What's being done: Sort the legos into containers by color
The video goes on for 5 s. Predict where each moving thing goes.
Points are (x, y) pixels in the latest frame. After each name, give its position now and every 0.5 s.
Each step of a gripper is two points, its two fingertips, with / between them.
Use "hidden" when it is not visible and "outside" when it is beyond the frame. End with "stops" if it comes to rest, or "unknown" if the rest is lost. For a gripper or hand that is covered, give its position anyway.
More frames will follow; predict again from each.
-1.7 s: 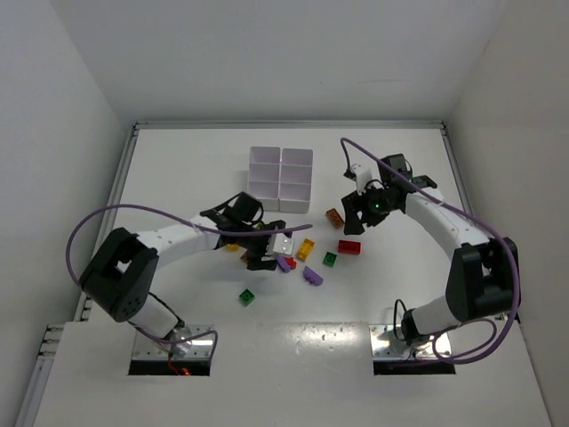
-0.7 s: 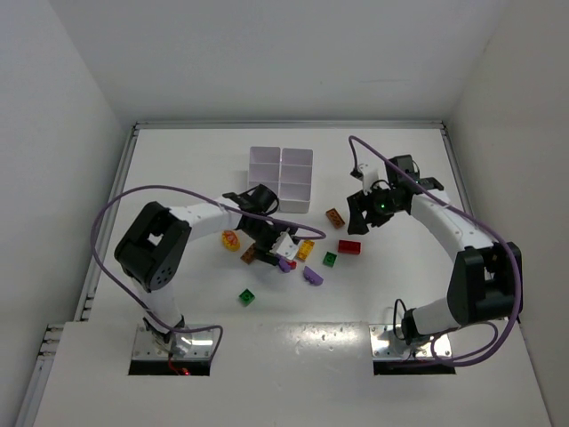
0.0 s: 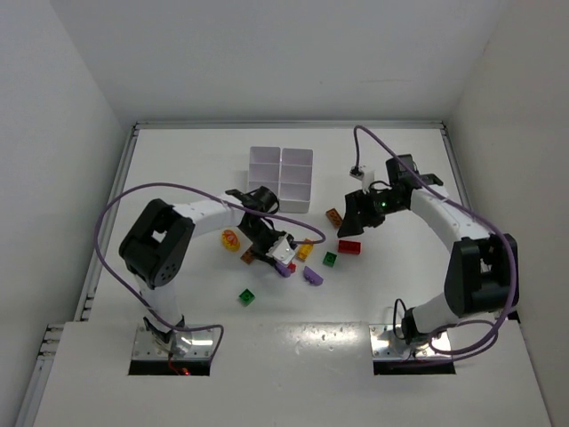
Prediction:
red curved lego: (288, 264) (296, 247) (304, 230) (310, 227) (311, 225) (311, 222) (310, 215) (309, 209) (309, 208) (308, 204) (313, 200)
purple curved lego: (281, 268) (291, 252) (300, 236) (306, 234) (308, 232) (308, 229) (306, 222) (306, 216) (306, 215) (306, 212) (298, 221)
robot's left gripper: (285, 255)/(276, 266) (292, 230)/(286, 243) (299, 223)/(293, 237) (305, 220)/(300, 235) (305, 218)/(300, 233) (295, 212)/(297, 235) (296, 210)/(301, 221) (298, 205)/(300, 209) (300, 205)/(301, 209) (299, 209)/(300, 212) (298, 210)/(299, 213)
robot's right gripper: (338, 235)/(353, 227) (324, 228)/(330, 229) (311, 230)/(315, 231) (309, 227)/(312, 229) (306, 225)/(307, 226) (307, 222)/(308, 223) (307, 212)/(308, 213) (308, 209)/(309, 209) (307, 208)/(309, 209) (306, 205)/(308, 204) (306, 203)/(307, 203)

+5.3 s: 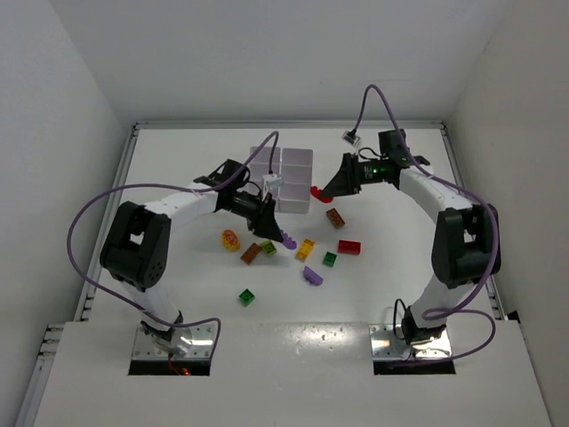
red curved lego: (321, 194) (337, 237) (338, 217) (344, 196) (396, 198) (402, 203) (407, 203) (393, 191) (363, 166) (341, 152) (335, 153)
purple curved lego: (286, 239) (261, 238) (248, 235) (235, 229) (234, 229) hidden hidden hidden (234, 229) stops
red rectangular lego: (349, 247) (349, 247) (349, 247) (349, 247) (349, 247) (349, 247) (349, 247) (333, 220) (298, 160) (266, 140) (261, 139)
lime green square lego: hidden (260, 230) hidden hidden hidden hidden hidden hidden (267, 216) stops
robot's left gripper: (281, 234)/(283, 239) (255, 230)/(261, 237) (251, 227)/(260, 238) (293, 212)/(300, 232) (339, 224)/(339, 241) (354, 227)/(353, 244) (354, 238)/(352, 254) (349, 243)/(348, 252) (310, 162)/(315, 170) (257, 153)/(264, 159) (257, 134)/(262, 142)
robot's right gripper: (319, 196)/(320, 196) (334, 242)/(339, 238) (337, 228)/(342, 223) (343, 195)/(350, 192) (392, 197)/(401, 198) (399, 203)/(408, 204) (403, 203)/(411, 204) (402, 200)/(411, 201) (359, 180)/(367, 179) (336, 153)/(343, 151) (333, 154)/(340, 152)

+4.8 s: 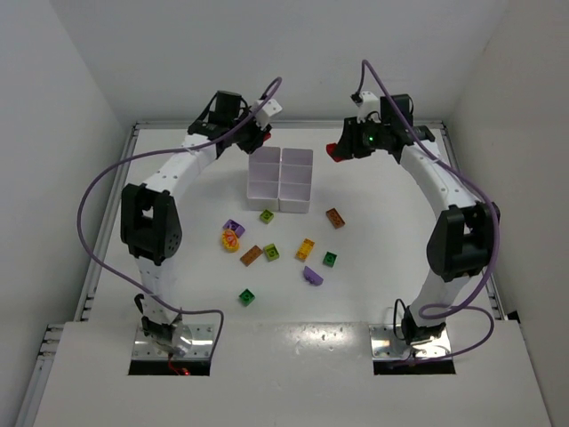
red curved lego: (335, 152) (336, 156) (336, 160) (314, 149) (286, 138) (275, 149) (266, 149) hidden hidden hidden hidden
robot's left gripper: (256, 136)/(262, 143) (257, 141)/(261, 149) (257, 149)/(261, 158) (255, 142)/(263, 161) (211, 113)/(231, 125) (199, 140)/(219, 149) (198, 140)/(218, 149) (198, 143)/(218, 152) (217, 160)/(234, 171) (264, 199)/(275, 215) (252, 212)/(264, 228)
robot's right gripper: (333, 153)/(340, 152) (334, 156)/(341, 155) (334, 162)/(341, 160) (334, 162)/(341, 160) (290, 140)/(296, 136) (275, 151)/(281, 145) (267, 152)/(272, 146) (263, 161)/(273, 145) (277, 145)/(286, 136) (339, 215)/(351, 208) (335, 222)/(354, 213)

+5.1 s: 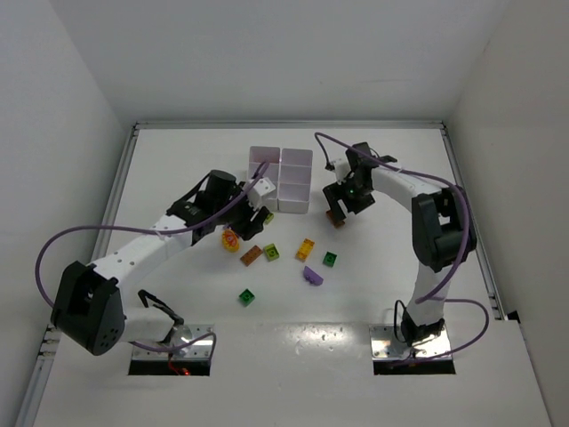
brown lego brick: (334, 218) (335, 218) (336, 215) (333, 200) (333, 194) (342, 184) (330, 157) (306, 138) (292, 162) hidden hidden
brown flat lego: (251, 255) (251, 255) (251, 255) (251, 255) (251, 255) hidden hidden (251, 220) (240, 206) stops
robot's left gripper: (252, 213)/(263, 228) (245, 218)/(257, 233) (242, 223)/(253, 239) (241, 241)/(251, 261) (244, 238)/(254, 258) (246, 248)/(256, 267) (250, 253)/(254, 261) (249, 219)/(254, 225) (235, 206)/(242, 211) stops
robot's right gripper: (335, 222)/(354, 213) (325, 221)/(343, 211) (334, 221)/(340, 217) (333, 207)/(339, 203) (332, 197)/(339, 194) (341, 190)/(348, 187) (339, 175)/(347, 172) (306, 142)/(311, 136) (295, 168)/(298, 161) (294, 158)/(297, 150) (297, 145)/(301, 137)

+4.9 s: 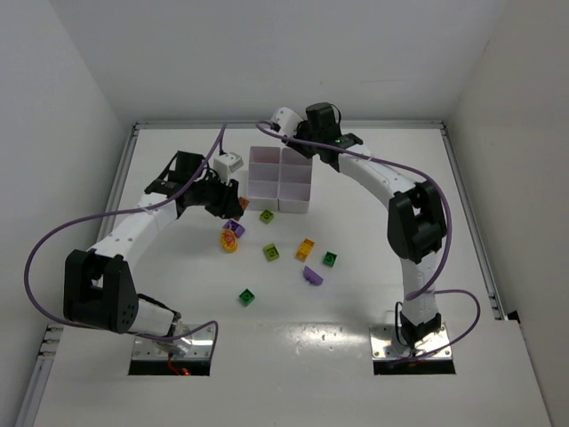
brown flat lego: (240, 208) (240, 208) (240, 209) (240, 209) (268, 180) (296, 159) (303, 157) (302, 153) hidden hidden hidden
robot's left gripper: (236, 208)/(243, 212) (236, 207)/(242, 212) (236, 208)/(242, 212) (236, 209)/(243, 213) (261, 162)/(267, 167) (294, 158)/(300, 164) (297, 154)/(303, 160) (298, 149)/(304, 156) (292, 150)/(306, 164) (279, 129)/(295, 143) (217, 165)/(235, 174)
robot's right gripper: (297, 145)/(301, 138) (297, 145)/(301, 137) (297, 152)/(301, 144) (293, 159)/(302, 141) (317, 125)/(340, 111) (372, 136)/(398, 133) (376, 139)/(402, 136) (374, 140)/(400, 137) (373, 141)/(399, 138) (350, 169)/(368, 161) (342, 254)/(349, 239)

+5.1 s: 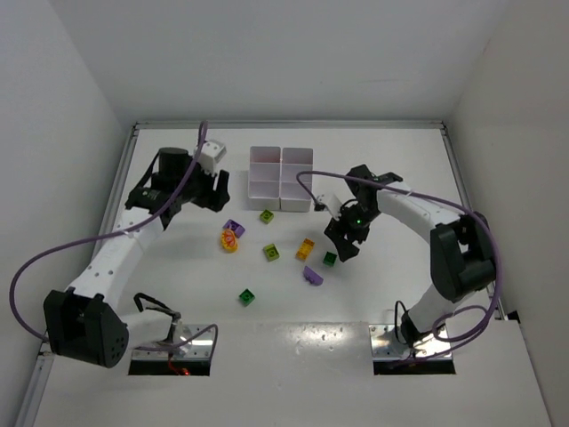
dark green square lego: (330, 259) hidden hidden (330, 259) (338, 204) (344, 197) (349, 197) (351, 198) (343, 193) (304, 163) (267, 172)
dark green square lego: (246, 297) (246, 297) (246, 297) (246, 297) (246, 297) (246, 297) hidden hidden hidden (257, 212) (228, 189)
robot's left gripper: (210, 187)/(229, 197) (202, 220)/(220, 231) (209, 225)/(222, 240) (226, 251)/(226, 272) (244, 267)/(235, 289) (260, 275)/(245, 293) (256, 288)/(239, 303) (256, 289)/(239, 304) (254, 291)/(246, 299) (260, 212)/(262, 223) (222, 185)/(230, 190)
robot's right gripper: (341, 259)/(348, 242) (330, 267)/(338, 246) (327, 265)/(332, 252) (328, 260)/(331, 253) (335, 203)/(341, 198) (342, 197)/(347, 192) (348, 196)/(353, 191) (349, 197)/(355, 193) (347, 199)/(353, 195) (303, 162)/(308, 157) (263, 174)/(267, 168)

